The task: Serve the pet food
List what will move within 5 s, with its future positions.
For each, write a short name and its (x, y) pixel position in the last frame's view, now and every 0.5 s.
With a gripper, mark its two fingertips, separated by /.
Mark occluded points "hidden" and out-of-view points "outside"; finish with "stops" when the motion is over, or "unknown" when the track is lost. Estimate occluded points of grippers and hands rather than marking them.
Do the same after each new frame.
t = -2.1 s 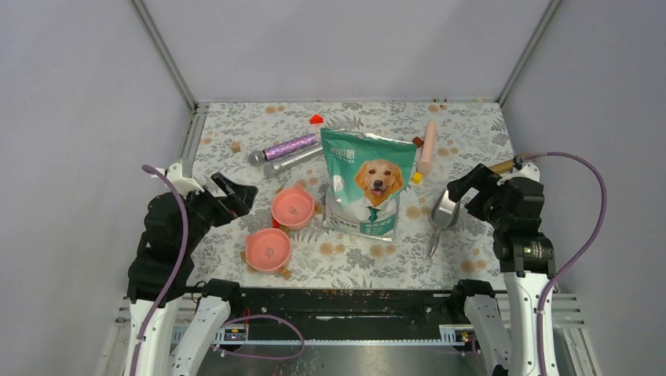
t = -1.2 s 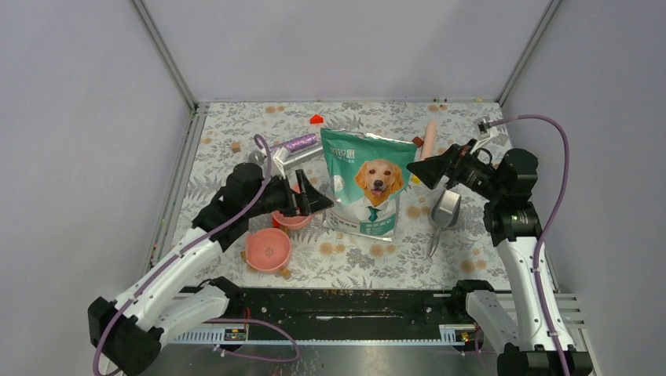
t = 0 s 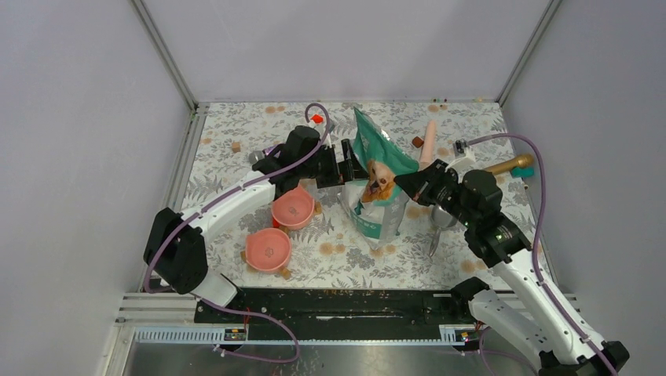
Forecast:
robot's left gripper: (346, 182)/(368, 176) (346, 177)/(368, 171) (346, 181)/(368, 176) (344, 184)/(366, 180) (342, 184)/(364, 180) (341, 186)/(363, 183) (343, 179)/(365, 176) (345, 178)/(367, 176) (342, 161)/(367, 158) (349, 131)/(375, 124) (355, 130)/(374, 123)
robot's right gripper: (395, 178)/(395, 178) (378, 181)/(386, 184) (390, 156)/(424, 156) (382, 129)/(415, 125) (382, 124)/(413, 120) (386, 124)/(414, 120) (379, 127)/(404, 123) (378, 136)/(394, 133) stops

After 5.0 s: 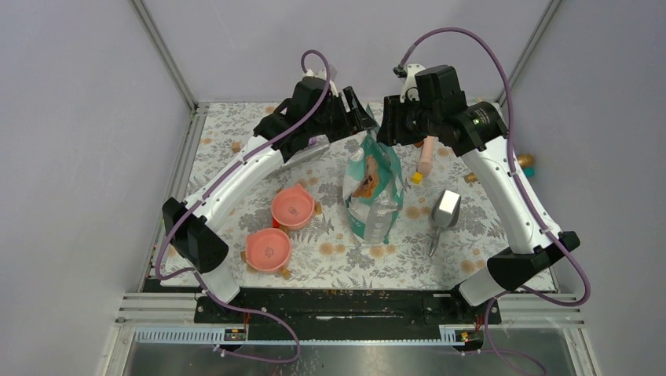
robot's left gripper: (356, 130)/(374, 122) (376, 123)/(376, 123) (375, 126)/(375, 126) (375, 126)/(375, 126) (376, 127)/(376, 127) (372, 130)/(379, 129) (377, 127)/(377, 127) (369, 127)/(370, 127) (373, 129)/(374, 129) (372, 138)/(372, 138) (368, 166)/(368, 166)
robot's right gripper: (378, 138)/(390, 136) (378, 131)/(392, 130) (376, 116)/(391, 116) (372, 116)/(379, 116) (374, 118)/(374, 118) (374, 118)/(374, 118) (381, 117)/(381, 117) (395, 119)/(397, 119) (371, 122)/(378, 122) (368, 131)/(368, 131) (364, 158)/(364, 158)

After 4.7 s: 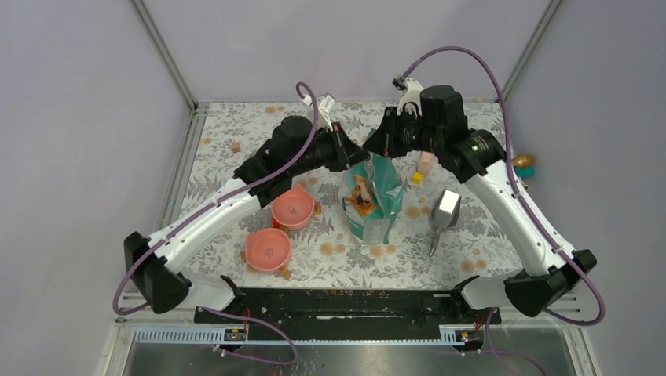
green dog food bag: (371, 191) (368, 196) (368, 196) (367, 196) (367, 196) (375, 192) (376, 192) (377, 192) (379, 192) (381, 191) (392, 190)
robot's left gripper: (370, 155)/(371, 155) (363, 163)/(363, 163) (361, 160)/(361, 160) (361, 161)/(361, 161) (358, 160)/(358, 160) (345, 164)/(353, 165) (364, 140)/(380, 140) (375, 144)/(381, 144) (376, 147)/(384, 147) (383, 148)/(383, 148) (377, 158)/(378, 158)
robot's right gripper: (364, 147)/(364, 147) (374, 160)/(374, 160) (362, 161)/(371, 158) (361, 172)/(362, 172) (367, 170)/(367, 170) (383, 159)/(383, 159) (384, 157)/(384, 157) (385, 156)/(385, 156) (387, 154)/(387, 154) (391, 152)/(391, 152) (416, 142)/(416, 142)

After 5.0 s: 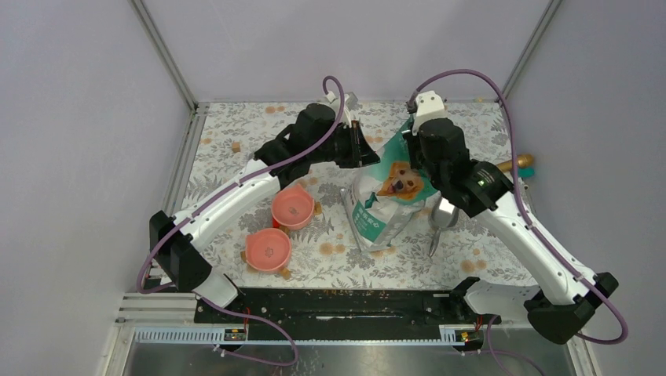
green dog food bag: (392, 190) (372, 191) (367, 191) (370, 191) (372, 191) stops
robot's left gripper: (377, 159)/(379, 159) (349, 150)/(365, 149) (345, 147)/(361, 145) (360, 146)/(364, 145) (367, 144)/(367, 144) (357, 146)/(358, 146) (351, 148)/(351, 148) (342, 143)/(366, 142) (359, 139)/(386, 139) (361, 146)/(385, 146) (361, 151)/(385, 152)
robot's right gripper: (414, 142)/(414, 142) (368, 153)/(368, 153) (362, 153)/(362, 153) (366, 154)/(366, 154) (377, 150)/(377, 150) (396, 137)/(396, 137) (378, 145)/(393, 139) (386, 142)/(406, 137) (387, 154)/(403, 151) (385, 159)/(398, 158) (392, 156)/(392, 156)

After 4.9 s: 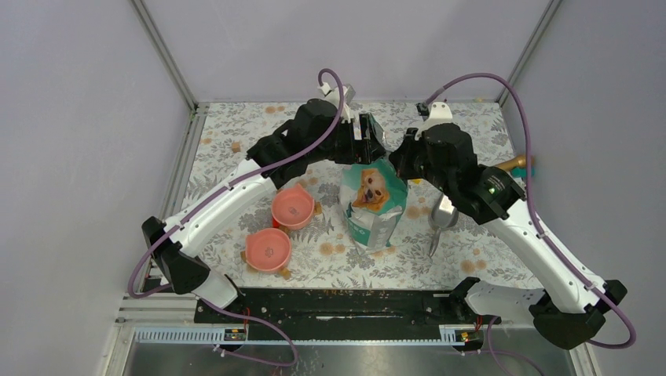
green dog food bag: (374, 187) (375, 186) (374, 186) (373, 185) (379, 186) (399, 181) stops
metal scoop: (443, 217) (443, 217) (443, 217) (443, 217) (443, 217) (443, 217) (443, 217) (443, 217) (443, 216) (440, 212) (454, 195)
robot's left gripper: (360, 151)/(384, 152) (364, 153)/(386, 154) (372, 149)/(394, 150) (373, 154)/(373, 154) (347, 148)/(347, 148) (321, 132)/(336, 134) (312, 140)/(348, 147) (289, 173)/(323, 176) (277, 201)/(309, 200) stops
robot's right gripper: (392, 156)/(392, 156) (403, 151)/(403, 151) (394, 154)/(394, 154) (400, 150)/(400, 150) (425, 135)/(425, 135) (440, 140)/(441, 140) (420, 140)/(459, 134) (473, 144)/(505, 160) (448, 204)/(468, 217) (451, 217)/(455, 219) (464, 205)/(464, 205)

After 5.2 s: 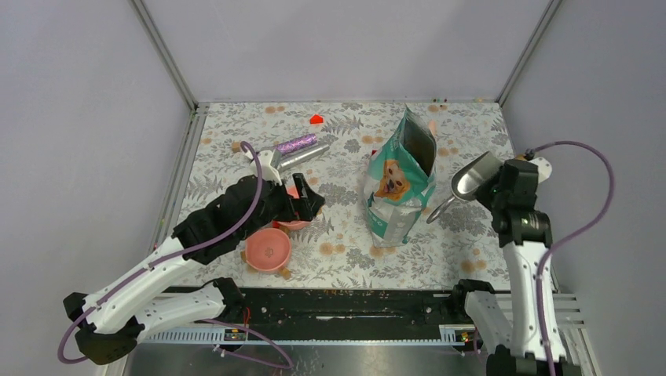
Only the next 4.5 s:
metal scoop: (469, 182) (449, 150) (429, 119) (416, 122) (392, 136) (372, 172) (366, 220) (372, 223) (376, 215) (381, 201)
robot's left gripper: (294, 198)/(323, 199) (359, 164)/(380, 175) (381, 163)/(399, 175) (390, 167)/(394, 169) (370, 184)/(372, 186) (327, 224)/(329, 227) (331, 255)/(332, 258) (333, 261)/(333, 263) (334, 215)/(344, 230) (345, 199)/(348, 212)
robot's right gripper: (481, 189)/(481, 189) (482, 144)/(482, 144) (436, 122)/(436, 122) (421, 126)/(421, 126) (396, 129)/(402, 135) (381, 161)/(397, 158) (380, 214)/(386, 200) (383, 215)/(383, 215) (396, 203)/(396, 203) (402, 194)/(402, 194)

